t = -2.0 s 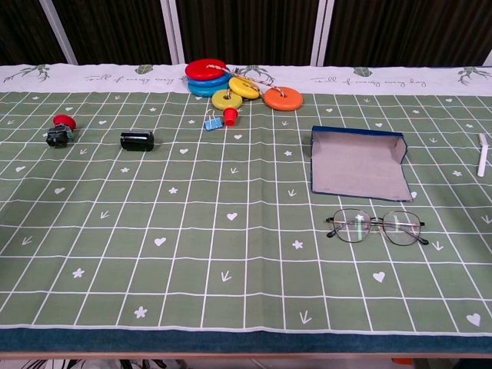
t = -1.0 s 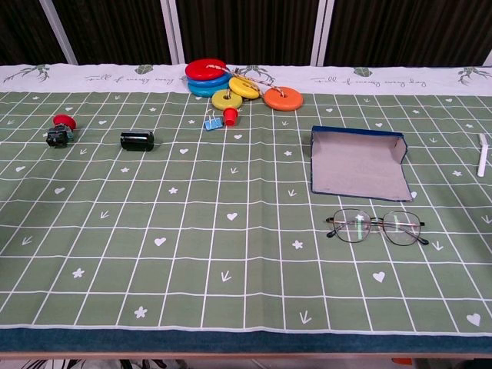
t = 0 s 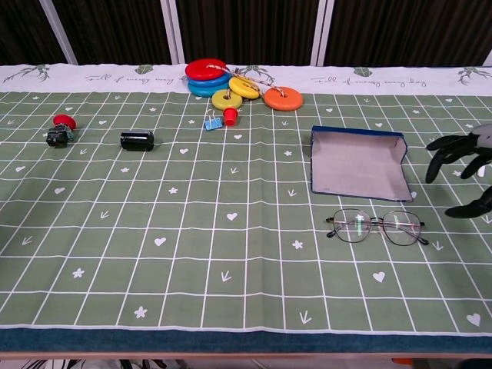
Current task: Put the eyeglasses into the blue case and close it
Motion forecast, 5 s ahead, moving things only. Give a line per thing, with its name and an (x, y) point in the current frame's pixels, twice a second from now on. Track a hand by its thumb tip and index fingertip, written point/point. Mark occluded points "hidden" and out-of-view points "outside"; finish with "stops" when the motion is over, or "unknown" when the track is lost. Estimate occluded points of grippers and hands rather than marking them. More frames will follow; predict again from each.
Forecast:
thin-framed eyeglasses: (377, 227) (377, 227) (377, 227) (377, 225) (377, 224) (377, 222) (377, 221) (378, 211) (374, 171) (368, 142) (364, 144)
black five-fingered robot hand: (447, 213)/(428, 181) (401, 222)/(393, 199) (385, 219)/(382, 202) (376, 219)/(378, 205) (372, 218)/(376, 207) (372, 216)/(377, 209) (373, 215)/(378, 211) (376, 205)/(379, 201) (373, 164)/(376, 161) (364, 135)/(367, 132) (361, 137)/(364, 135)

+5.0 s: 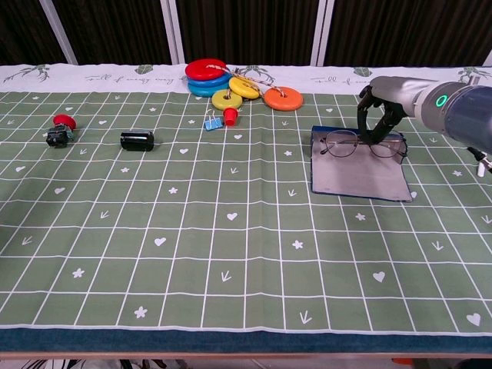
black five-fingered robot hand: (361, 138)/(364, 135) (358, 141)/(362, 139) (356, 141)/(359, 139) (356, 146)/(358, 139) (362, 152)/(362, 136) (364, 148)/(374, 151) (371, 168)/(381, 174) (377, 170)/(386, 176) (381, 164)/(390, 170) (381, 164)/(391, 167) (379, 184)/(382, 162)

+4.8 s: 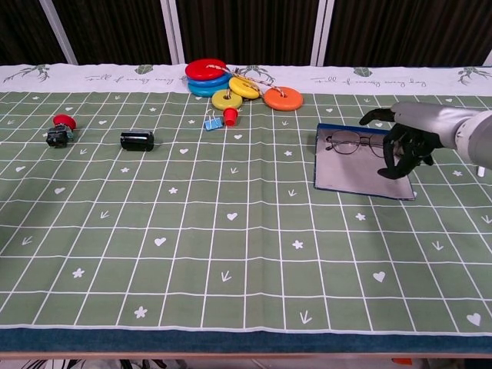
thin-framed eyeglasses: (364, 144) (364, 144) (364, 144) (364, 144) (364, 144) (364, 143) (364, 142) (362, 138) (361, 135) stops
blue folding glasses case: (363, 161) (363, 161) (363, 161) (363, 161) (363, 161) (363, 159) (364, 158) (364, 151) (362, 142) stops
black five-fingered robot hand: (379, 172)/(391, 168) (379, 202)/(369, 152) (377, 203)/(369, 151) (374, 201)/(370, 151) (372, 202)/(370, 151) (373, 197)/(371, 150) (377, 195)/(367, 152) (380, 184)/(367, 158) (375, 164)/(362, 138) (366, 159)/(356, 139) (361, 154)/(357, 143)

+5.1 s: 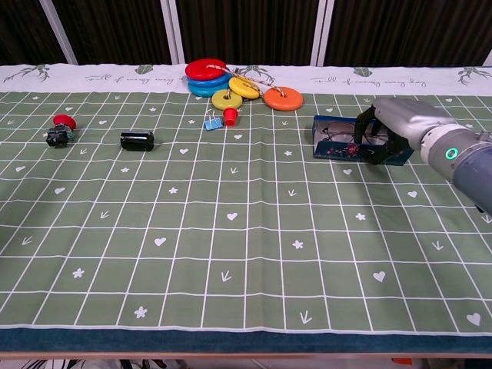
blue folding glasses case: (361, 141) (361, 141) (359, 143) (351, 158) (340, 162) (334, 161) stops
black five-fingered robot hand: (361, 153)/(357, 144) (360, 154)/(359, 148) (359, 152)/(359, 144) (357, 155)/(357, 145) (342, 153)/(341, 142) (333, 149)/(333, 138) (330, 146)/(331, 137) (327, 141)/(317, 122) (338, 145)/(324, 108) (347, 170)/(331, 137) (345, 168)/(333, 145)

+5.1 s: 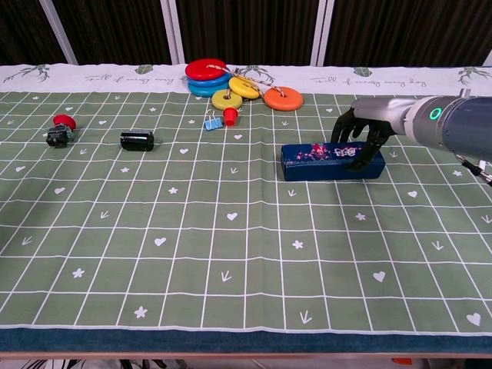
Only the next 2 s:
black five-fingered robot hand: (344, 166)/(334, 145) (346, 167)/(336, 146) (351, 169)/(341, 145) (378, 172)/(353, 114) outside

